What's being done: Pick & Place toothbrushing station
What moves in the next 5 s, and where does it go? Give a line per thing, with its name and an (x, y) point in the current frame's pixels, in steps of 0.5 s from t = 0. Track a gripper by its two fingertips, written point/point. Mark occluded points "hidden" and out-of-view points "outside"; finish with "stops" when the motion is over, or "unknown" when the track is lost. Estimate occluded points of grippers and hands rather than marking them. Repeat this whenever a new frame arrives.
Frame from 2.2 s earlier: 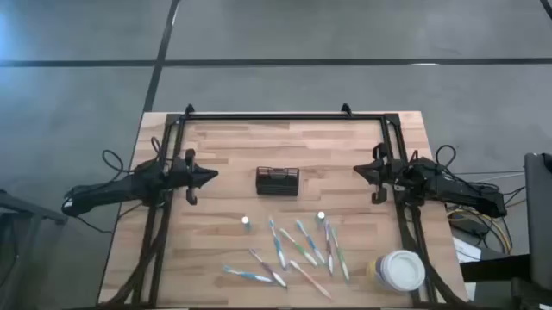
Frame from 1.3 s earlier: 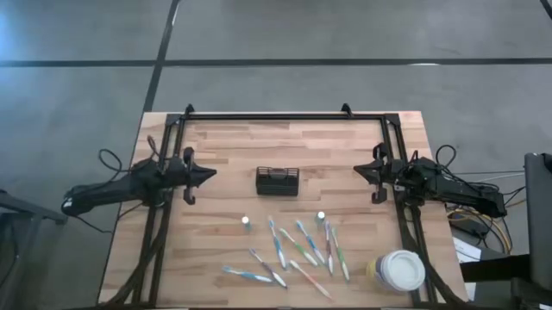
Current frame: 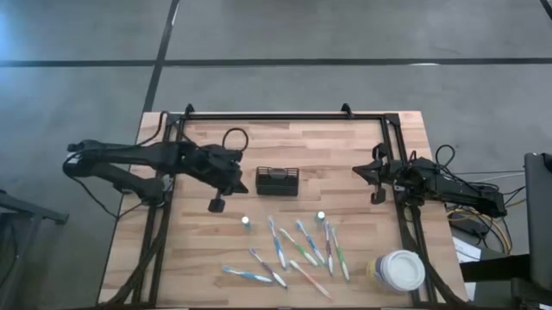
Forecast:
teal toothpaste tube with white cap: (247, 224) (247, 224) hidden hidden hidden hidden hidden hidden (255, 217) (247, 206) (239, 195)
robot's left gripper: (248, 190)/(248, 191) (249, 208)/(248, 210) (255, 218)/(248, 226) (256, 217)/(245, 224) (254, 217)/(244, 223) (254, 218)/(245, 223) (251, 222)/(246, 225) (254, 221)/(250, 226) (255, 205)/(252, 210) (232, 189)/(231, 195) (227, 186)/(227, 191)

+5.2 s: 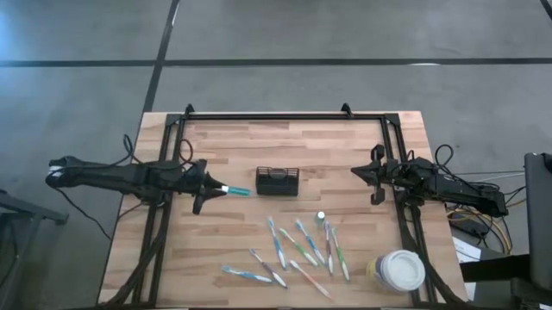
teal toothpaste tube with white cap: (236, 190) (245, 184) (253, 177) (263, 173) (274, 178) (277, 180) hidden hidden hidden hidden hidden
robot's left gripper: (225, 185)/(225, 190) (226, 186)/(226, 190) (226, 164)/(226, 170) (257, 165)/(256, 171) (272, 170)/(270, 176) (275, 173)/(273, 178) (277, 178)/(276, 183) (277, 178)/(276, 183) (278, 175)/(277, 180) (276, 175)/(275, 181) (276, 177)/(274, 184)

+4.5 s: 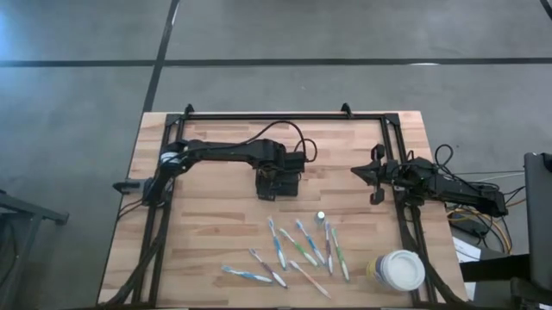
robot's left gripper: (276, 175)/(275, 181) (276, 177)/(274, 184) (278, 175)/(276, 184) (269, 166)/(267, 175) (238, 158)/(238, 159) (220, 174)/(220, 174) (218, 180)/(218, 180) stops
robot's right gripper: (351, 170)/(351, 170) (351, 169)/(351, 169) (351, 169)/(351, 169) (351, 169)/(351, 169) (351, 169)/(351, 169) (353, 166)/(353, 166) (352, 167)/(352, 167) (362, 160)/(362, 160) (344, 158)/(344, 157) (338, 177)/(338, 176) (326, 204)/(326, 204)

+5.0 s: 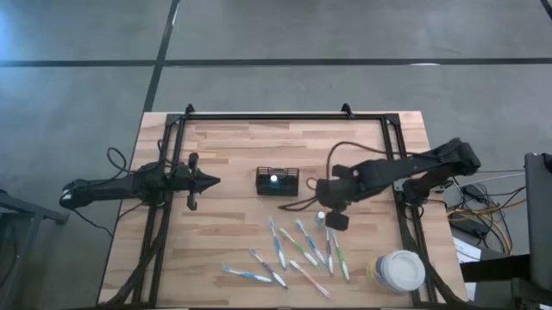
teal toothpaste tube with white cap: (320, 220) hidden hidden hidden hidden hidden (308, 189) (322, 180) (330, 171) (328, 165) (326, 160)
robot's right gripper: (326, 204)/(326, 204) (317, 221)/(318, 217) (318, 222)/(323, 212) (317, 223)/(322, 214) (318, 221)/(321, 215) (318, 218)/(319, 214) (312, 198)/(313, 193) (335, 183)/(335, 178) (350, 178)/(350, 173) (353, 177)/(353, 172) (340, 165)/(341, 160)

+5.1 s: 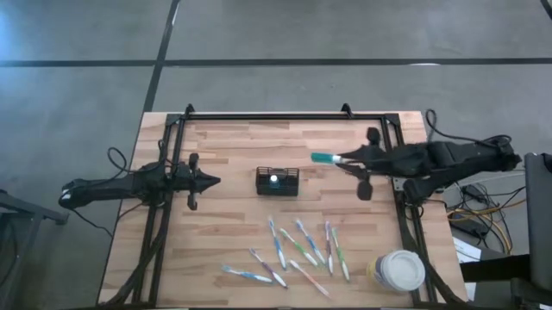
teal toothpaste tube with white cap: (326, 158) (299, 166) (285, 174) hidden hidden hidden hidden hidden hidden (281, 185) (281, 185)
robot's left gripper: (220, 181)/(220, 181) (220, 181)/(220, 181) (220, 181)/(220, 182) (221, 182)/(221, 182) (221, 182)/(221, 182) (221, 182)/(221, 183) (221, 182)/(221, 183) (222, 183)/(222, 183) (222, 183)/(222, 183) (222, 183)/(222, 183) (224, 191)/(224, 191)
robot's right gripper: (335, 164)/(336, 159) (306, 170)/(305, 165) (295, 175)/(292, 171) (288, 177)/(285, 173) (287, 181)/(284, 177) (286, 182)/(283, 179) (285, 186)/(282, 183) (286, 187)/(280, 182) (286, 185)/(281, 179) (286, 164)/(283, 156) (293, 156)/(293, 156)

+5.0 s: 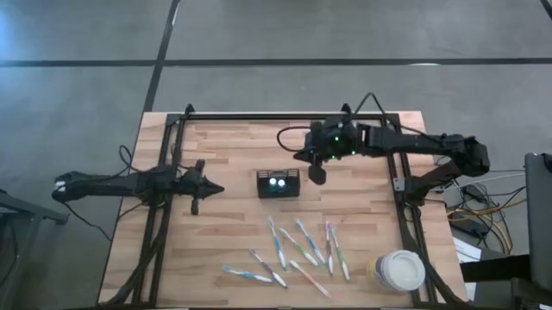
robot's left gripper: (224, 191)/(224, 191) (233, 200)/(233, 200) (248, 206)/(248, 206) (266, 209)/(266, 209) (267, 201)/(267, 201) (267, 197)/(267, 197) (267, 195)/(267, 195) (266, 195)/(266, 195) (266, 195)/(266, 195) (266, 197)/(266, 197) (251, 203)/(251, 204)
robot's right gripper: (293, 156)/(293, 156) (295, 154)/(295, 154) (298, 159)/(298, 159) (300, 160)/(300, 160) (298, 166)/(298, 166) (296, 172)/(296, 172) (296, 174)/(296, 174) (298, 175)/(298, 175) (298, 177)/(298, 177) (298, 176)/(298, 176) (302, 173)/(302, 173)

